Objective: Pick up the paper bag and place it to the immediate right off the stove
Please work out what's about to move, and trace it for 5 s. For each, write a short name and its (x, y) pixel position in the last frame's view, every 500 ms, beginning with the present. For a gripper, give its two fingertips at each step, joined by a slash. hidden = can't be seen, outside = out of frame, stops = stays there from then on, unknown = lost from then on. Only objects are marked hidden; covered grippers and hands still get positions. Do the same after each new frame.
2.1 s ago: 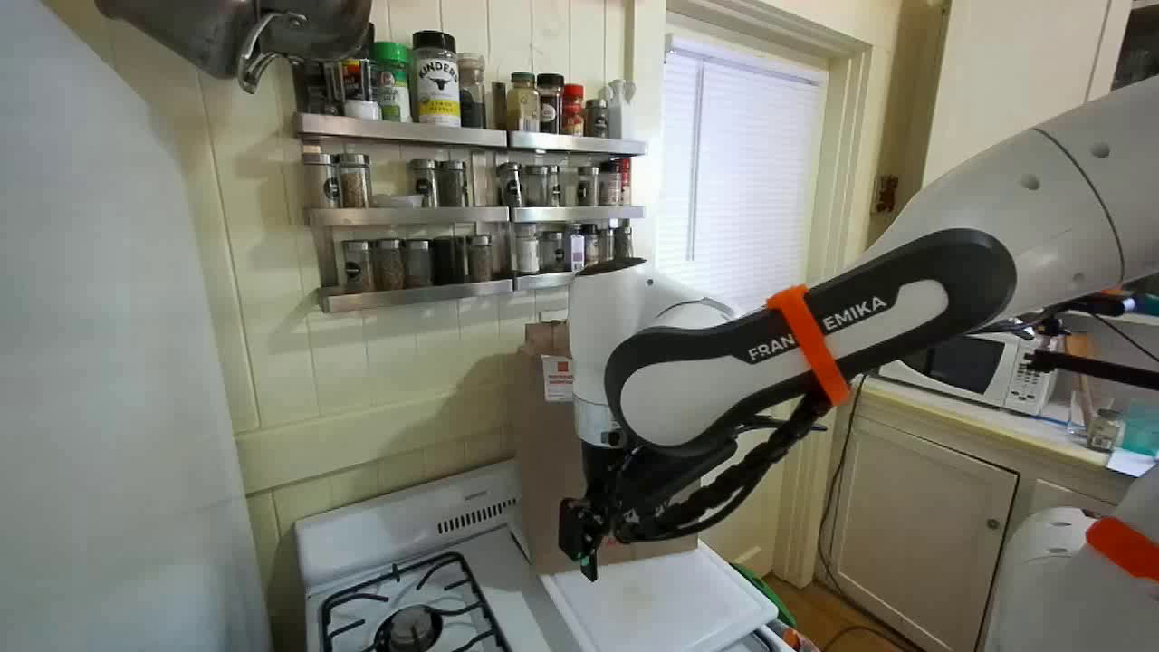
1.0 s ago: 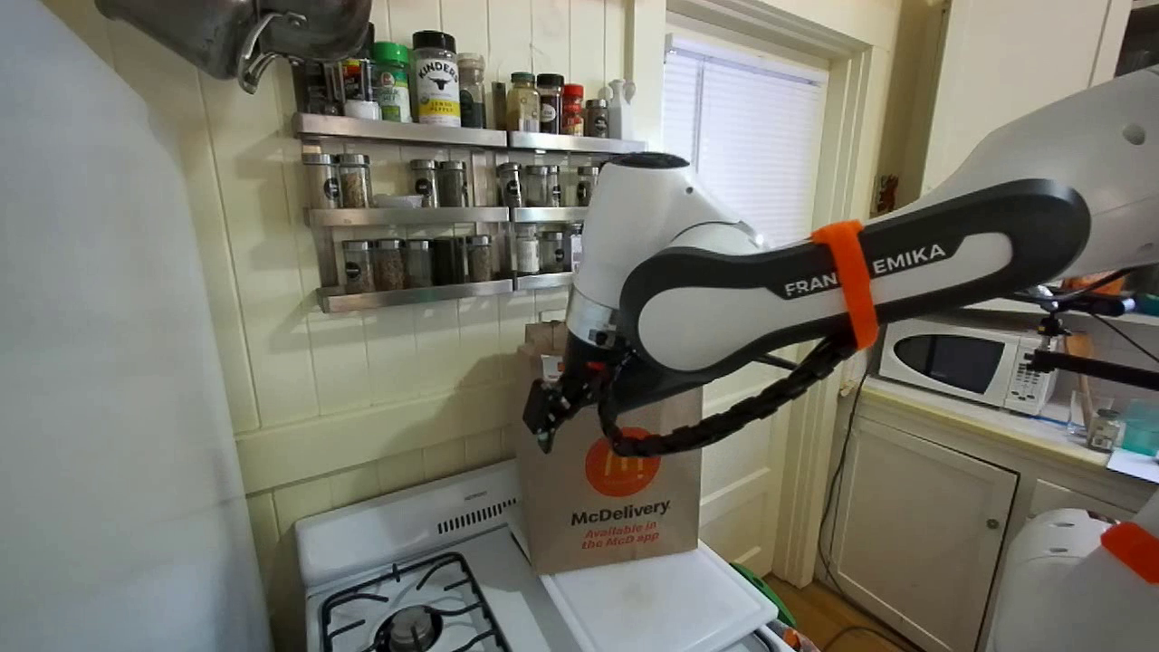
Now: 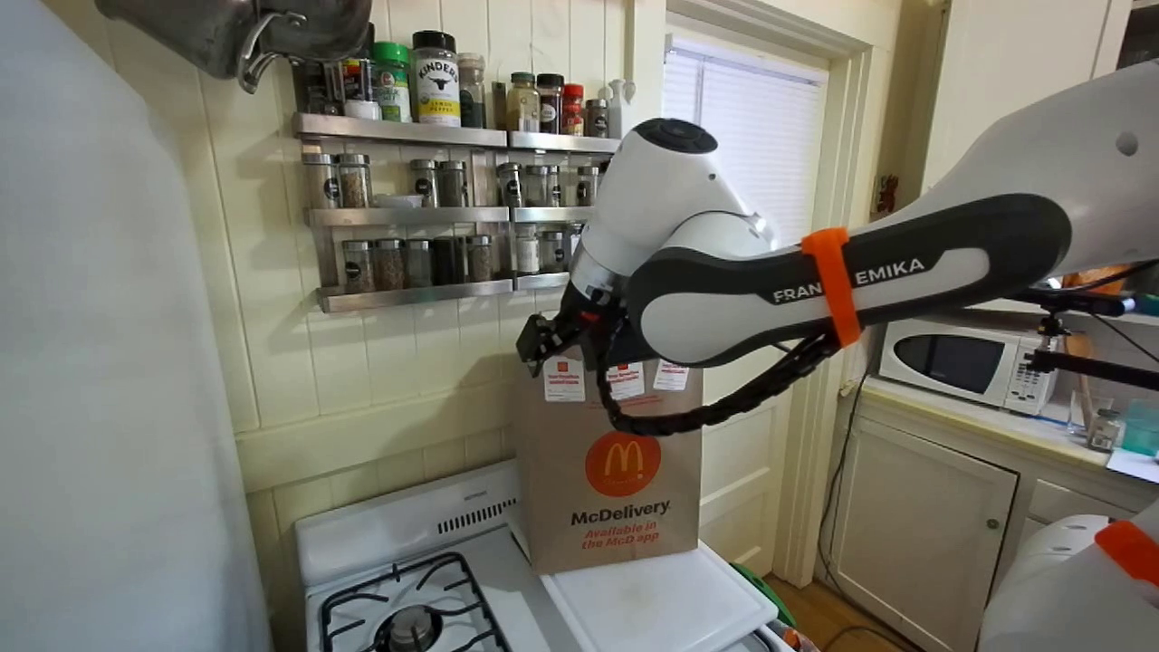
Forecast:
brown McDelivery paper bag: (608, 447) (608, 447) (608, 447) (608, 447) (608, 447) (608, 447) (608, 447) (609, 447) (616, 441) (623, 435) (661, 436)
gripper: (592, 361)/(536, 372) (597, 358)/(541, 369) (609, 315)/(551, 316) (628, 298)/(569, 298) (636, 289)/(575, 287) (643, 296)/(583, 295) (635, 313)/(590, 313) (620, 303)/(609, 303) (632, 274)/(630, 274) (646, 257)/(644, 257) (658, 223)/(657, 222)

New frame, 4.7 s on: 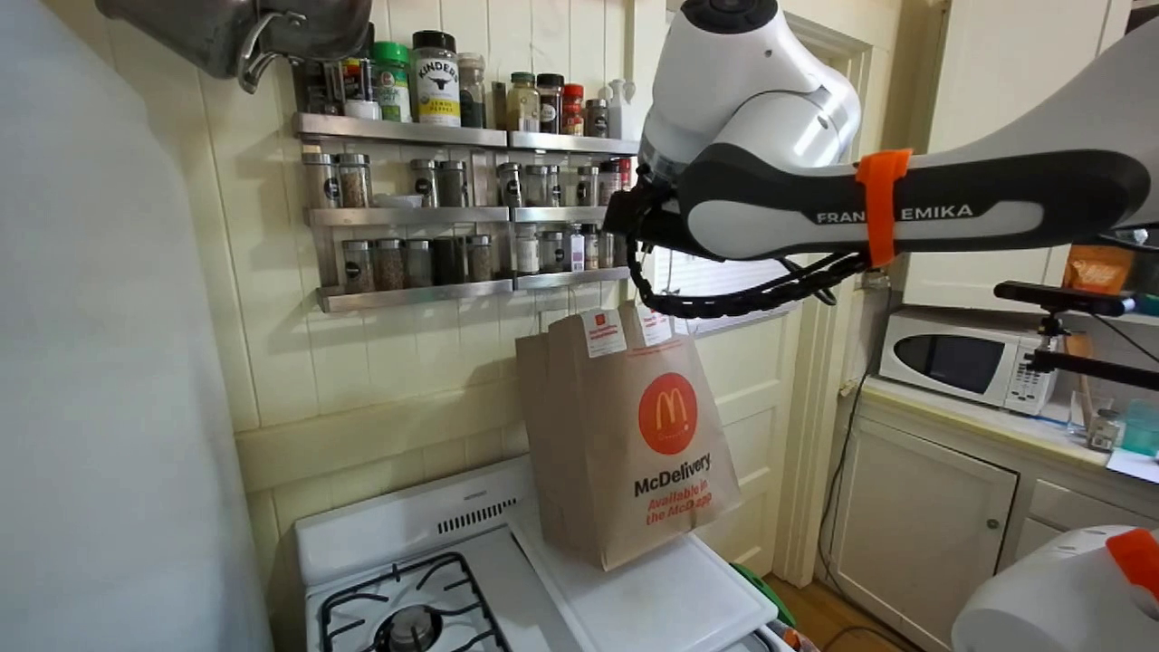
brown McDelivery paper bag: (625, 431) (679, 438) (685, 412) (720, 389) (800, 402) (769, 404) (746, 395) (767, 387) (787, 390) (804, 410) (820, 429)
gripper: (649, 248)/(647, 247) (662, 214)/(660, 213) (680, 194)/(679, 193) (736, 176)/(734, 176) (756, 179)/(754, 179) (755, 180)/(754, 180) (765, 180)/(763, 180) (791, 184)/(789, 184) (806, 208)/(805, 208) (820, 221)/(818, 221) (824, 240)/(822, 240)

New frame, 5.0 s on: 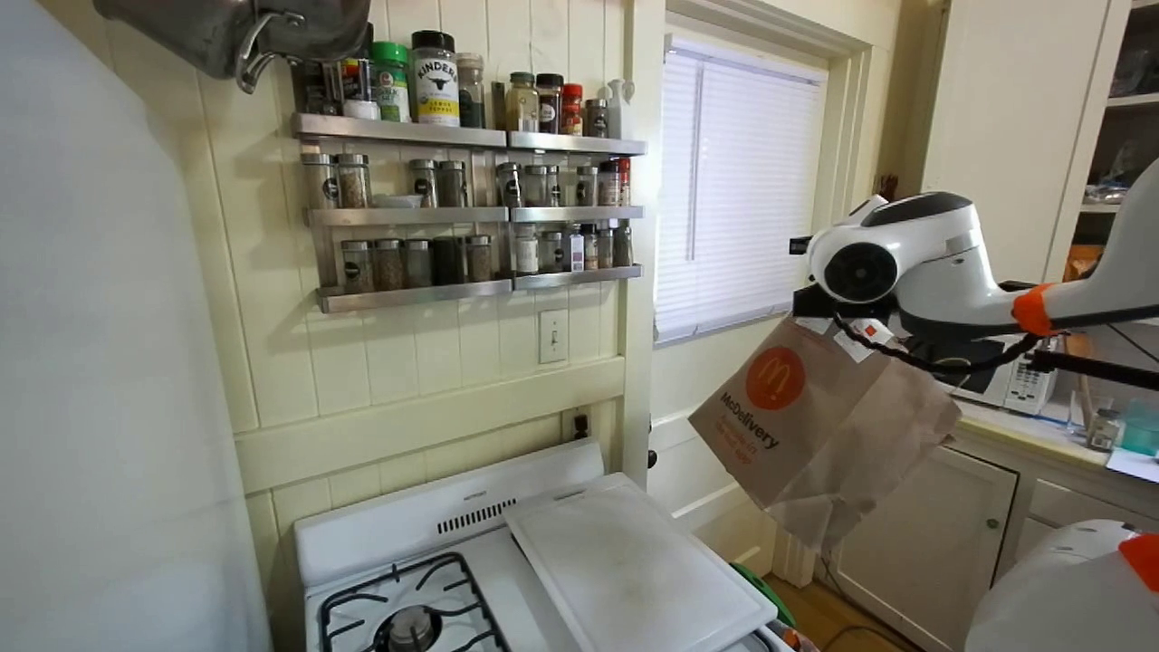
brown McDelivery paper bag: (820, 429) (836, 465) (832, 477) (817, 478) (832, 514) (827, 529) (819, 549) (827, 566) (821, 573) (816, 580) (815, 585)
gripper: (824, 240)/(822, 240) (812, 269)/(810, 269) (814, 289)/(812, 290) (813, 295)/(811, 296) (816, 320)/(814, 321) (808, 345)/(806, 345) (800, 367)/(798, 367) (804, 382)/(802, 382) (804, 390)/(803, 390) (794, 403)/(793, 404) (791, 407)/(790, 407)

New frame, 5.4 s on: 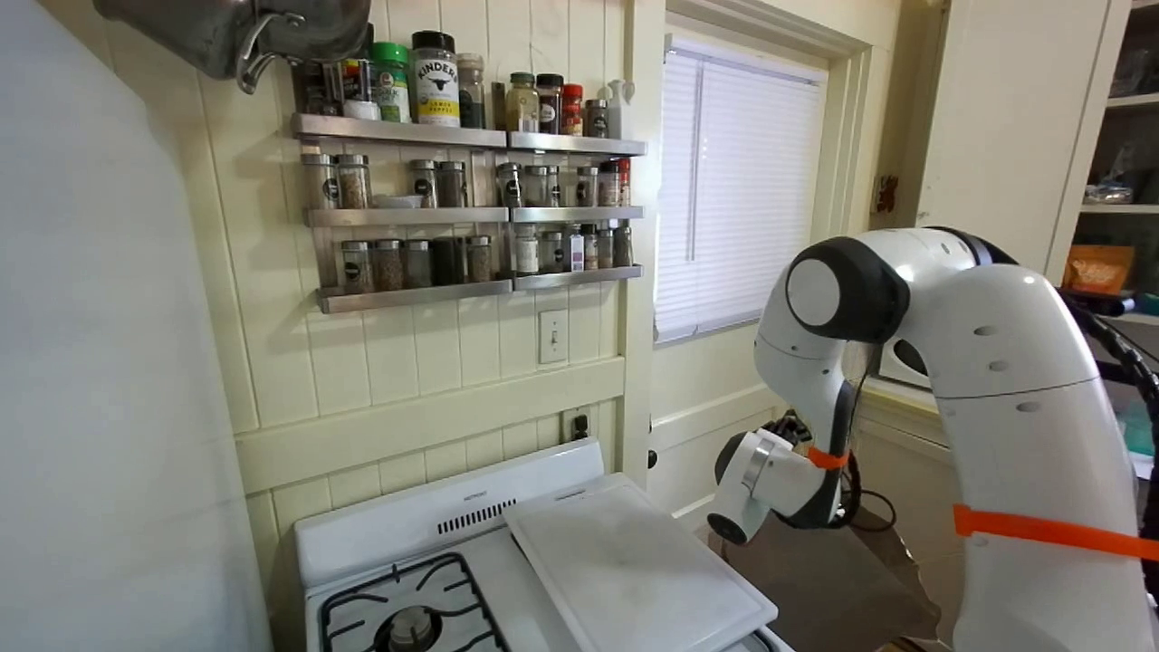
brown McDelivery paper bag: (819, 589) (812, 585) (808, 581) (805, 579) (795, 573) (782, 567) (775, 569) (770, 571) stops
gripper: (790, 413)/(789, 414) (786, 427)/(785, 427) (784, 429)/(783, 429) (781, 422)/(780, 422) (783, 415)/(782, 415) (780, 420)/(780, 420) (769, 422)/(768, 422) (762, 418)/(761, 418) (772, 435)/(771, 435) (779, 435)/(775, 432) (787, 441)/(767, 426)

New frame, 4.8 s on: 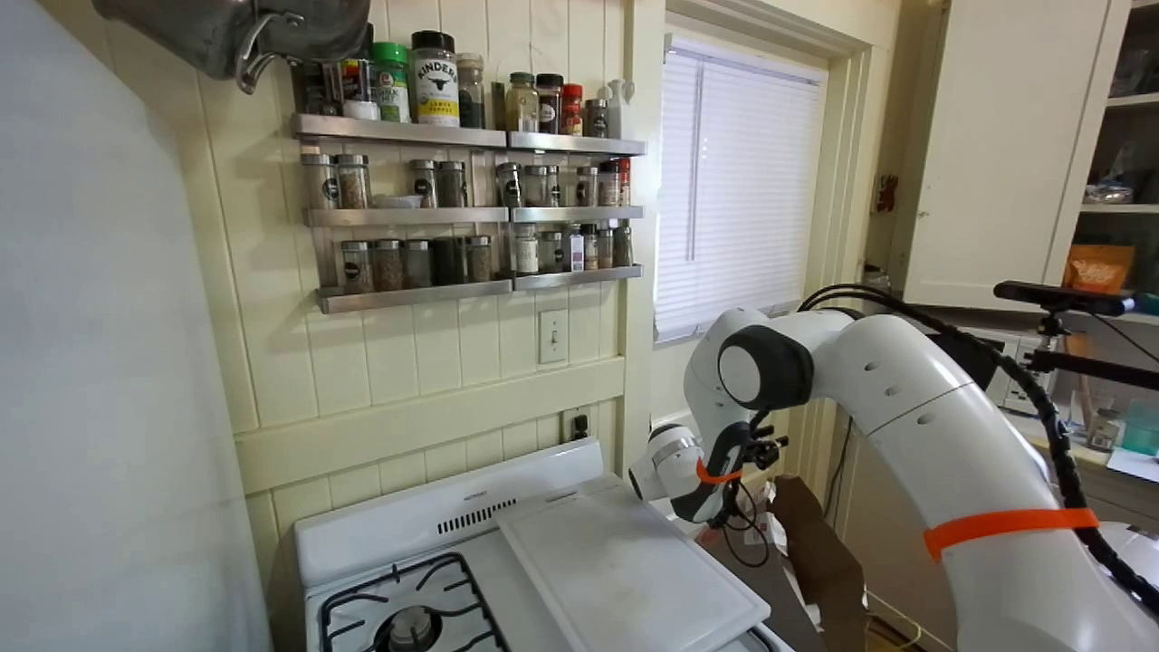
brown McDelivery paper bag: (770, 578) (774, 578) (776, 578) (778, 578) (781, 582) (783, 586) (784, 589) stops
gripper: (785, 438)/(772, 428) (787, 443)/(761, 424) (791, 439)/(765, 423) (800, 454)/(772, 442) (798, 471)/(769, 464) (806, 486)/(778, 485) (810, 498)/(782, 500) (806, 511)/(776, 513) (803, 520)/(772, 523) (802, 518)/(770, 522) (805, 495)/(771, 503)

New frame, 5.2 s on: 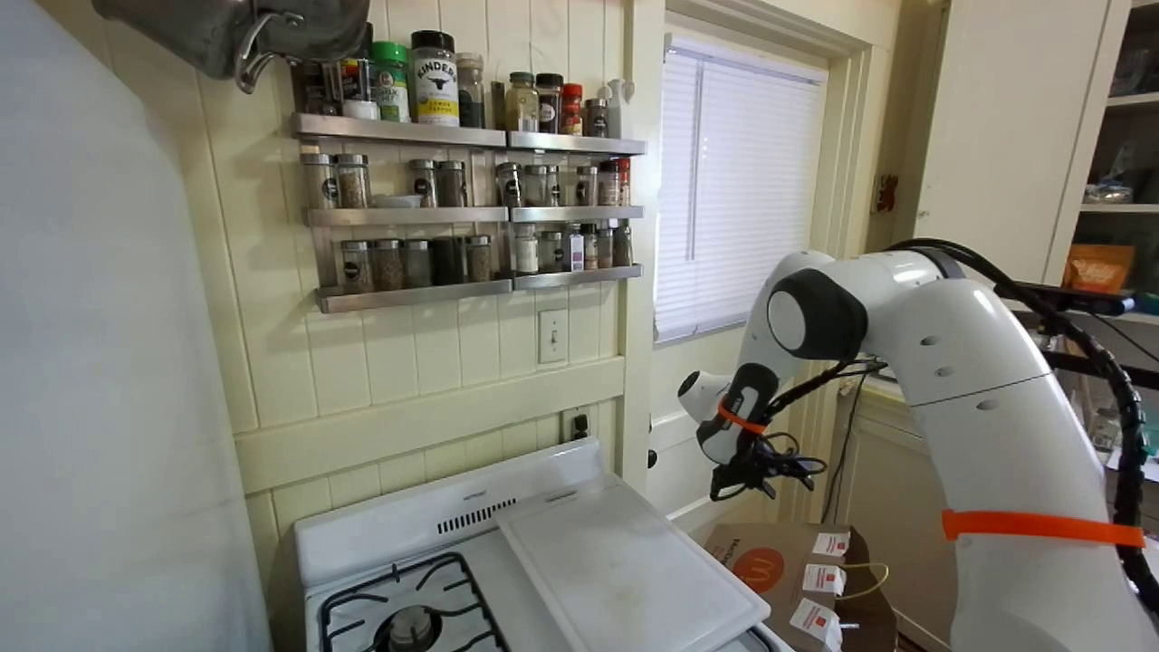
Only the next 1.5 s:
gripper: (812, 486)/(777, 495) (834, 476)/(795, 486) (860, 464)/(816, 476) (877, 456)/(831, 467)

